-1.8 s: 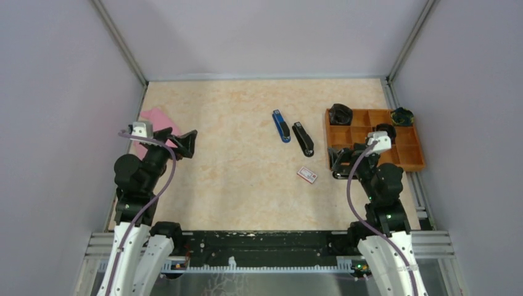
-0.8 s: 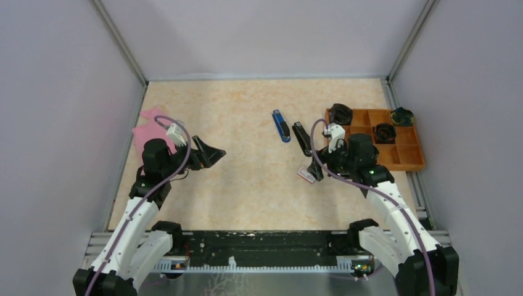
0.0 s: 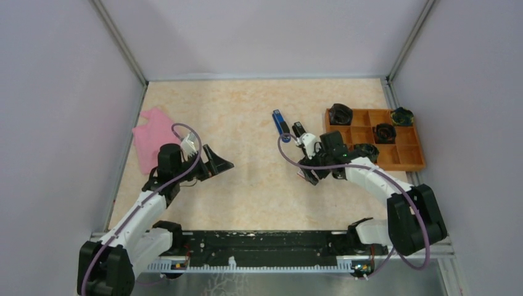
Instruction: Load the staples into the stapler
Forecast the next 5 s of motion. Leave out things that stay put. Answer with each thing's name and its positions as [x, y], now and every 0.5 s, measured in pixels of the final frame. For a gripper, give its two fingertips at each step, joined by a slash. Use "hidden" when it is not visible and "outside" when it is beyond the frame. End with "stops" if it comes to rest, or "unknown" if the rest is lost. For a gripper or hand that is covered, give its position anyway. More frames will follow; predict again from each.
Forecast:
robot's left gripper: [222, 170]/[233, 165] [224, 171]/[235, 165] [227, 173]/[237, 167] [230, 174]/[238, 169] [234, 179]/[240, 173] [238, 182]/[242, 177] [245, 187]/[248, 182] [248, 187]/[250, 184] [249, 188]/[251, 184] [249, 189]/[251, 184] [235, 180]/[242, 172]
robot's right gripper: [306, 179]/[316, 167] [306, 181]/[314, 169] [308, 183]/[313, 174] [303, 182]/[306, 174] [277, 189]/[277, 179] [262, 192]/[261, 183] [261, 192]/[260, 183] [261, 193]/[260, 183] [257, 194]/[256, 184] stops

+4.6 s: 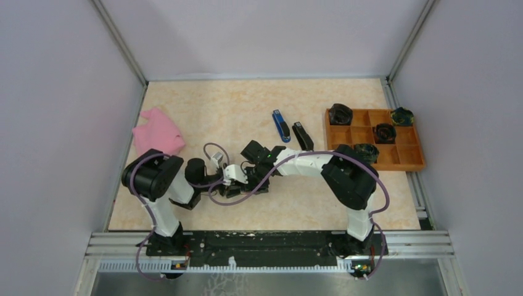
robot's left gripper: [247, 189]/[250, 184] [227, 177]/[237, 167] [205, 179]/[222, 166] [212, 182]/[227, 168] [221, 181]/[236, 167] [229, 180]/[243, 167] [230, 183]/[241, 172] [228, 184]/[240, 173] [225, 185]/[238, 173] stops
robot's right gripper: [255, 194]/[254, 184] [254, 189]/[254, 180] [243, 183]/[244, 172] [252, 186]/[257, 170] [250, 184]/[255, 169] [250, 185]/[253, 172] [246, 186]/[250, 176] [245, 186]/[249, 177] [245, 190]/[251, 177] [242, 191]/[247, 179] [242, 191]/[246, 181]

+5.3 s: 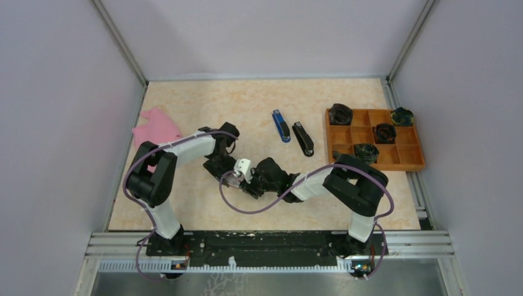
small staple box: [235, 181] [236, 182] [243, 184] [247, 185] stops
blue stapler: [281, 126] [281, 126] [281, 126] [281, 126] [281, 126] [281, 126] [280, 128] [274, 135] [264, 140] [259, 142] [258, 144]
robot's left gripper: [228, 186]/[237, 177] [226, 185]/[235, 177] [216, 184]/[226, 174] [207, 176]/[225, 161] [195, 150]/[217, 142] [194, 140]/[216, 138] [194, 141]/[214, 137] [206, 146]/[223, 140] [230, 156]/[244, 151] [245, 156]/[256, 151] [253, 158]/[261, 154]
robot's right gripper: [243, 190]/[246, 181] [250, 192]/[253, 184] [260, 194]/[263, 185] [262, 190]/[270, 174] [273, 152]/[291, 142] [278, 131]/[293, 126] [280, 128]/[285, 126] [277, 139]/[282, 138] [265, 140]/[271, 140] [260, 145]/[265, 145] [259, 146]/[264, 146]

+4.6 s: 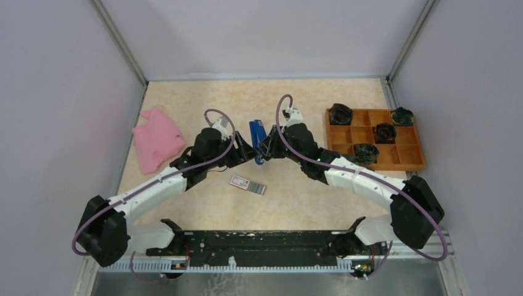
blue stapler: [258, 142] [258, 145] [258, 146] [258, 148] [263, 149] [267, 150] [269, 151] [268, 150] [262, 145] stops
robot's left gripper: [249, 157]/[259, 153] [254, 157]/[262, 154] [260, 157]/[263, 155] [256, 159]/[256, 159] [249, 157]/[249, 157] [254, 172]/[254, 172] [263, 179]/[263, 179] [259, 176]/[259, 176] [259, 170]/[259, 170] [260, 169]/[260, 169] [263, 166]/[263, 166]
robot's right gripper: [259, 144]/[264, 144] [258, 147]/[264, 147] [259, 148]/[264, 148] [266, 145]/[270, 145] [271, 129]/[275, 129] [275, 112]/[279, 113] [272, 115]/[275, 116] [276, 110]/[282, 111] [281, 103]/[289, 104] [266, 128]/[275, 129] [262, 140]/[270, 143]

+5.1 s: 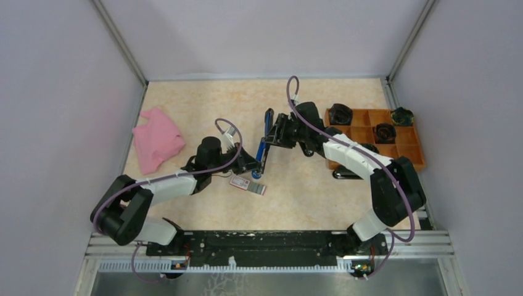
blue stapler: [265, 143] [265, 146] [263, 147] [258, 146] [253, 146] [251, 144] [247, 142] [236, 138] stops
black stapler: [303, 139] [303, 139] [303, 139] [303, 139] [303, 139] [303, 139] [303, 139] [303, 139] [294, 141] [280, 137] [274, 134]
robot's left gripper: [264, 165]/[264, 165] [263, 168]/[264, 167] [247, 163]/[255, 161] [237, 162]/[248, 158] [244, 160]/[259, 156] [249, 160]/[260, 158] [241, 152]/[245, 153] [222, 148]/[235, 149] [223, 143]/[243, 142] [239, 153]/[255, 149] [257, 154]/[269, 150]
robot's right gripper: [263, 141]/[269, 143] [264, 146]/[268, 147] [266, 146]/[270, 146] [252, 146]/[257, 146] [273, 131]/[285, 132] [300, 126]/[315, 126] [301, 143]/[315, 141] [303, 144]/[312, 142] [296, 145]/[302, 145] [281, 140]/[286, 141] [275, 141]/[280, 141]

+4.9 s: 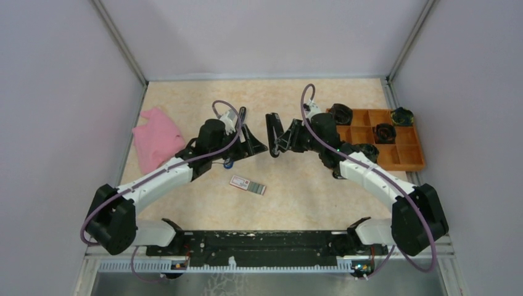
black stapler: [275, 134] [271, 135] [269, 137] [266, 137] [270, 137] [279, 150] [281, 150] [281, 149] [279, 149] stops
robot's left gripper: [254, 153]/[267, 148] [266, 155]/[273, 153] [271, 154]/[271, 154] [260, 158]/[260, 158] [258, 167]/[259, 167] [267, 184]/[268, 184] [271, 185]/[271, 186] [273, 183]/[273, 183] [274, 182]/[274, 182] [277, 177]/[278, 177] [273, 174]/[276, 173]
robot's right gripper: [276, 141]/[281, 142] [272, 142]/[276, 142] [271, 145]/[276, 146] [280, 136]/[284, 137] [285, 115]/[288, 116] [281, 118]/[285, 120] [282, 113]/[287, 116] [293, 108]/[301, 112] [284, 135]/[293, 139] [277, 147]/[284, 150] [275, 145]/[279, 146]

